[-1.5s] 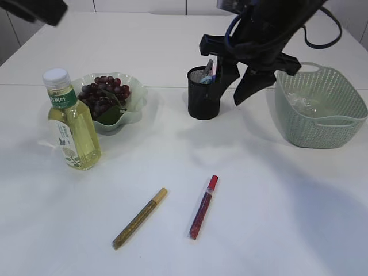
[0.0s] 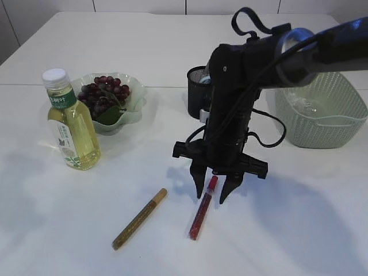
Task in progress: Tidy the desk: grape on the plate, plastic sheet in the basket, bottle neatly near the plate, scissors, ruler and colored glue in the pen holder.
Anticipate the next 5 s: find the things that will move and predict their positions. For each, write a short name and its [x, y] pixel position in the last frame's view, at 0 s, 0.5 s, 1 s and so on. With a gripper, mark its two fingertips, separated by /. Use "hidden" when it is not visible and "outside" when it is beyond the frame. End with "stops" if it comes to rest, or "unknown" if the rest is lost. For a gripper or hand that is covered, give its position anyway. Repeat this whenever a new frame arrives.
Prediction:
red glitter glue pen: [204, 208] [204, 208] [204, 208] [205, 209] [205, 209] [210, 209] [210, 212] [207, 208] [213, 184] [220, 110] [225, 40]
robot's right gripper: [198, 193]/[219, 198] [196, 197]/[216, 202] [200, 195]/[219, 200] [201, 198]/[220, 203] [201, 198]/[220, 203] [210, 201]/[213, 202] [220, 212]/[222, 212] [199, 200]/[201, 199] [205, 181]/[207, 180] [205, 127]/[207, 126] [221, 31]/[223, 31]

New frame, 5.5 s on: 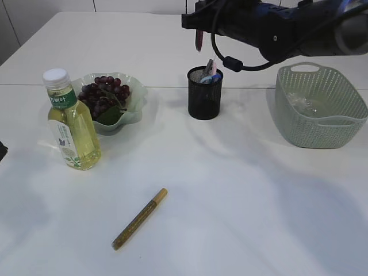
red glitter glue pen: [200, 18] [198, 43] [204, 43] [201, 71] [199, 85] stops
robot's left gripper: outside outside outside outside outside outside outside/[0, 153] outside/[8, 156] [44, 159]/[62, 166] [114, 174]/[130, 181] [125, 199]/[139, 207]
robot's right gripper: [200, 9]/[202, 9] [197, 38]/[199, 38] [197, 38]/[203, 37] [200, 42]/[210, 41] [201, 27]/[214, 26] [206, 37]/[223, 39] [238, 67]/[269, 64] [231, 79]/[264, 80] [284, 144]/[323, 142] [314, 172]/[356, 170] [314, 173]/[356, 170]

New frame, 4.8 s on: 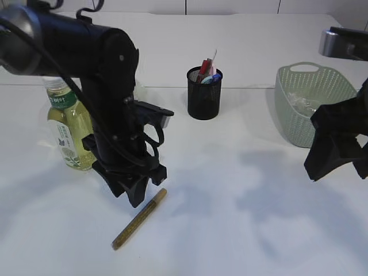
gold glitter glue pen: [140, 219] [140, 219] [140, 219] [140, 219] [140, 219] [140, 219] [140, 219] [140, 219] [140, 218] [142, 207] [156, 154]
robot's left gripper: [121, 194]/[136, 202] [134, 202]/[148, 211] [138, 204]/[151, 214] [138, 211]/[150, 221] [139, 212]/[151, 221] [142, 209]/[153, 218] [142, 208]/[154, 216] [144, 206]/[157, 214] [141, 210]/[154, 217] [146, 213]/[148, 214] [132, 226]/[134, 227]

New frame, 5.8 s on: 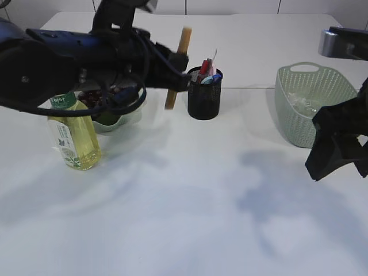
gold glitter glue pen: [178, 68] [188, 29] [195, 27] [201, 30] [209, 41] [203, 46] [203, 53] [203, 58] [200, 77] [199, 87] [199, 87]
robot's left gripper: [181, 65]/[183, 66] [184, 18]/[186, 18] [198, 22]/[200, 22] [205, 22]/[207, 23] [211, 37]/[213, 37] [205, 43]/[207, 43] [206, 48]/[208, 48] [204, 54]/[207, 54] [203, 54]/[209, 56] [199, 57]/[208, 59] [184, 44]/[195, 46]
robot's right gripper: [315, 173]/[357, 169] [316, 173]/[356, 168] [327, 179]/[367, 170] [301, 175]/[339, 167] [295, 168]/[332, 161] [291, 161]/[327, 154] stops

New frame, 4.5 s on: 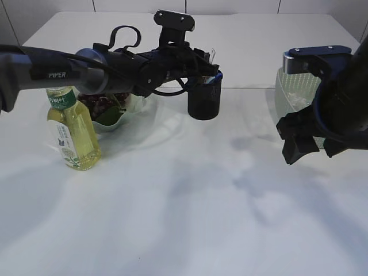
robot's left gripper: [200, 56]/[208, 58] [185, 44]/[196, 47] [142, 0]/[168, 3] outside outside outside outside stops
robot's right gripper: [288, 158]/[324, 151] [289, 160]/[325, 153] [298, 166]/[335, 159] [296, 160]/[335, 156] [334, 119]/outside outside outside outside stops

